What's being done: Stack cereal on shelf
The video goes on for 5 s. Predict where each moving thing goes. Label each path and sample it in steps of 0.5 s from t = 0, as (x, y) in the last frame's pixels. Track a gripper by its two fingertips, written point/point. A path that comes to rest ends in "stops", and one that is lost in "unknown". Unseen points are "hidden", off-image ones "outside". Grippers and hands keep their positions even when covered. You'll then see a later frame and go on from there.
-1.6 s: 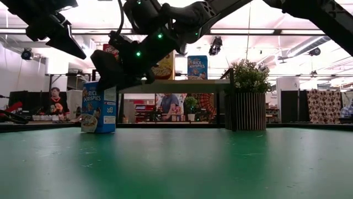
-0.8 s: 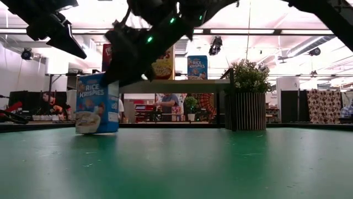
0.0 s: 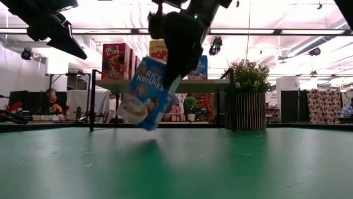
blue Rice Krispies box: (149, 94) (162, 94) (173, 94) (175, 99) (177, 103) (178, 104) (178, 104) (182, 100) (200, 54) (201, 43) (200, 53)
robot's right gripper: (167, 85)/(169, 88) (197, 85)/(195, 88) (192, 85)/(189, 86) (190, 85)/(189, 86) (181, 64)/(186, 70) (170, 68)/(177, 72) (174, 81)/(179, 83) (175, 81)/(179, 82) (203, 34)/(201, 38) (197, 23)/(195, 25) (199, 39)/(197, 42)

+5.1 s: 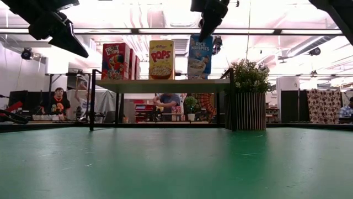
blue Rice Krispies box: (200, 56) (200, 58) (199, 61) (199, 63) stops
robot's right gripper: (199, 41)/(197, 43) (198, 49)/(196, 51) (196, 50)/(195, 51) (197, 51)/(196, 52) (197, 51)/(196, 52) (197, 51)/(196, 53) (196, 43)/(195, 45) (192, 17)/(191, 21) (203, 51)/(203, 51) (198, 67)/(198, 67) (197, 73)/(197, 73)

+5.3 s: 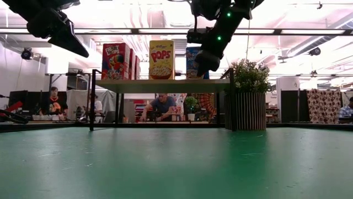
robot's left gripper: (88, 55)/(88, 55) (88, 55)/(88, 55) (88, 55)/(88, 55) (88, 55)/(88, 55) (88, 55)/(88, 55) (88, 55)/(88, 55) (94, 45)/(94, 45) (89, 19)/(89, 19) outside outside outside
robot's right gripper: (198, 75)/(198, 75) (198, 76)/(198, 76) (196, 75)/(196, 75) (189, 70)/(189, 69) (189, 70)/(189, 70) (185, 44)/(185, 44) (194, 25)/(194, 25) outside outside stops

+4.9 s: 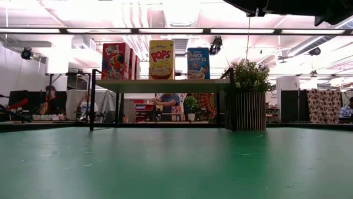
blue Rice Krispies box: hidden hidden hidden hidden (78, 15) (174, 4) (192, 16) (202, 33) (201, 48) (196, 53) (190, 60)
robot's left gripper: outside outside outside outside outside outside (178, 1)/outside (188, 20)/(190, 19) (189, 35)/(191, 35) (190, 35)/(193, 34) (192, 33)/(196, 32)
robot's right gripper: outside outside outside outside outside outside outside stops

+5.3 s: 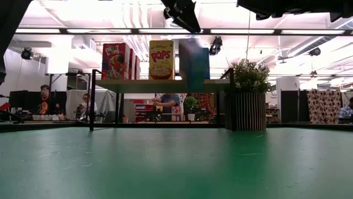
blue Rice Krispies box: (191, 65) (196, 84) (201, 102) (205, 117) (205, 117) (205, 117) (205, 117) (205, 117) (206, 117) (208, 117) (211, 100)
robot's left gripper: (192, 32)/(196, 31) (188, 20)/(190, 17) (171, 9)/(170, 4) outside (143, 4)/outside (143, 5)/outside (142, 3)/outside stops
robot's right gripper: (237, 1)/(237, 2) (237, 3)/(237, 3) (233, 6)/(233, 7) (224, 39)/(224, 39) (218, 59)/(217, 59) (213, 78)/(209, 78) (216, 91)/(196, 87) (215, 106)/(189, 100) (217, 115)/(193, 111) (215, 114)/(196, 111) (216, 95)/(202, 94)

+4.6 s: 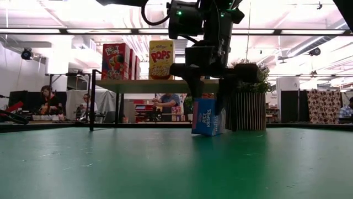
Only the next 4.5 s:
blue Rice Krispies box: (208, 117) (212, 96) (201, 47) (197, 47) (196, 55) (195, 57) stops
robot's left gripper: (141, 3)/outside (143, 0)/outside outside outside outside outside outside outside outside outside
robot's right gripper: (216, 114)/(198, 111) (216, 87)/(202, 87) (205, 32)/(196, 39) (197, 23)/(195, 26) (198, 45)/(200, 46) (197, 49)/(198, 51) (198, 51)/(200, 54) (202, 45)/(204, 48) (209, 19)/(210, 28) (202, 43)/(202, 44)

